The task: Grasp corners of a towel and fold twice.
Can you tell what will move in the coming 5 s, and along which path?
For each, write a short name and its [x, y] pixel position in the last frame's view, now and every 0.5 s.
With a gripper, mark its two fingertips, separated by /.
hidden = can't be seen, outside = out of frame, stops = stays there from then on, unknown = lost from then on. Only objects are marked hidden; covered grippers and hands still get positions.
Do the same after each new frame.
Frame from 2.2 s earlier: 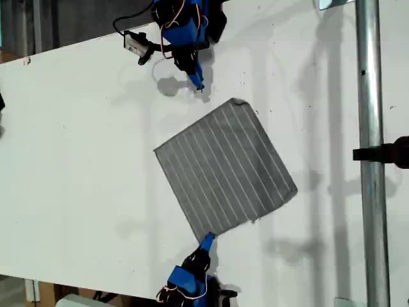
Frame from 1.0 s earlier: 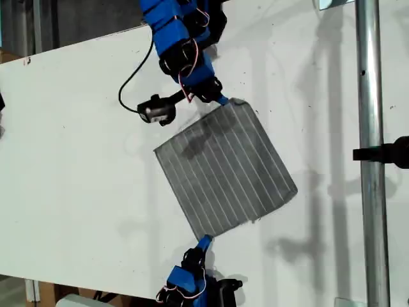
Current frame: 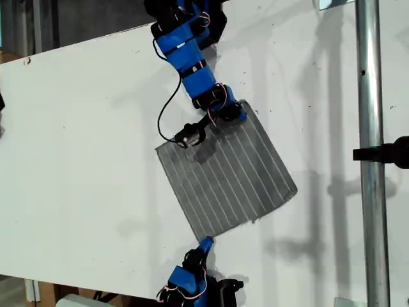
gray striped towel: [224, 168] [224, 168] [224, 168] [224, 168] [224, 168] [224, 168] [222, 169] [220, 171] [218, 173] [201, 182] [194, 186]
robot's left gripper: [211, 239]/[211, 239] [207, 239]/[207, 239] [218, 220]/[218, 220] [245, 203]/[257, 196] [258, 193]/[274, 185] [272, 199]/[285, 190] [270, 204]/[271, 203] [263, 209]/[263, 209] [249, 215]/[249, 215] [205, 218]/[205, 218] [185, 228]/[185, 227]
robot's right gripper: [230, 106]/[226, 101] [231, 108]/[230, 107] [231, 108]/[230, 107] [231, 108]/[230, 108] [231, 108]/[231, 108] [231, 108]/[231, 108] [231, 108]/[231, 108] [234, 109]/[234, 109] [218, 117]/[218, 117] [177, 140]/[177, 140] [156, 151]/[156, 151]

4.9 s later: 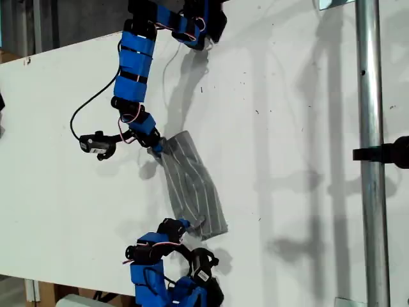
gray striped towel: [192, 186] [197, 186] [193, 188] [191, 187] [194, 185] [193, 184] [193, 184] [193, 178] [191, 151] [189, 137] [190, 138]
robot's left gripper: [186, 225]/[186, 225] [198, 227]/[198, 226] [201, 235]/[201, 235] [201, 235]/[201, 234] [209, 234]/[209, 230] [212, 249]/[213, 247] [219, 253]/[220, 255] stops
robot's right gripper: [158, 151]/[158, 151] [175, 146]/[175, 145] [174, 142]/[173, 141] [165, 143]/[165, 143] [180, 139]/[178, 135] [159, 124]/[153, 108] [167, 122]/[164, 104] [179, 147]/[175, 134] [172, 113]/[172, 112] [171, 96]/[171, 95] [177, 137]/[176, 137]

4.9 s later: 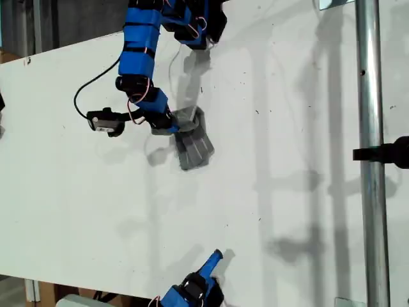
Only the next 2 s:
gray striped towel: [190, 136] [191, 142] stops
robot's left gripper: [219, 253]/[220, 255] [219, 252]/[220, 254] [221, 243]/[223, 242] [217, 238]/[217, 235] [215, 239]/[218, 238]
robot's right gripper: [174, 131]/[174, 130] [163, 153]/[162, 146] [162, 99]/[162, 99] [187, 83]/[189, 80] [198, 81]/[199, 76]

